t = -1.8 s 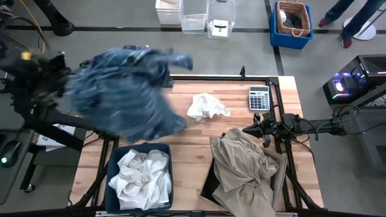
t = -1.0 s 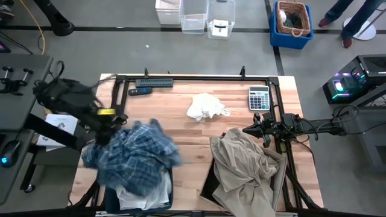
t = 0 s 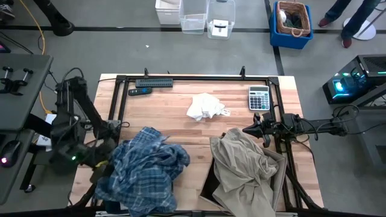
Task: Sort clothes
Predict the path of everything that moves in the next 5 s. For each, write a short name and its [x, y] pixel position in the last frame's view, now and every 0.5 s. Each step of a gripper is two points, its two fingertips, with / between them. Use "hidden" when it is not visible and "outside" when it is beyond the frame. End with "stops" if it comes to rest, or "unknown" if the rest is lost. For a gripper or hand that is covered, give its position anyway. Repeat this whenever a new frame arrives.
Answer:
blue plaid shirt: [142, 172] [143, 172] [147, 172] [153, 172] [161, 172] stops
small white cloth: [206, 107] [206, 107] [206, 107] [206, 107] [206, 107] [206, 107] [206, 107] [205, 103] [205, 99] [209, 113] [224, 149]
dark blue bin: [138, 179] [138, 179] [142, 179] [149, 178] [160, 179] [163, 179] stops
large white garment: hidden [142, 179] [146, 179] [152, 179] [163, 178] [166, 178] stops
left gripper: [118, 177]/[115, 179] [131, 184]/[129, 186] [139, 186]/[137, 188] [146, 184]/[143, 185] [148, 175]/[141, 177] [161, 136]/[157, 140] [192, 110]/[187, 117] [200, 101]/[197, 106] [202, 95]/[200, 99] [207, 107]/[206, 109] [224, 150]/[223, 153]

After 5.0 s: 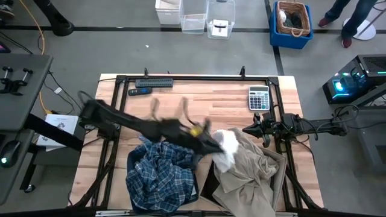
small white cloth: [224, 149] [233, 185] [230, 179] [228, 175] stops
beige garment: [244, 172] [244, 180] stops
left gripper: [224, 150]/[223, 153] [237, 192]/[234, 193] [234, 183]/[221, 184] [214, 149]/[206, 154] [186, 115]/[185, 123] [157, 107]/[155, 113] [156, 111]/[155, 116] [155, 114]/[154, 120] stops

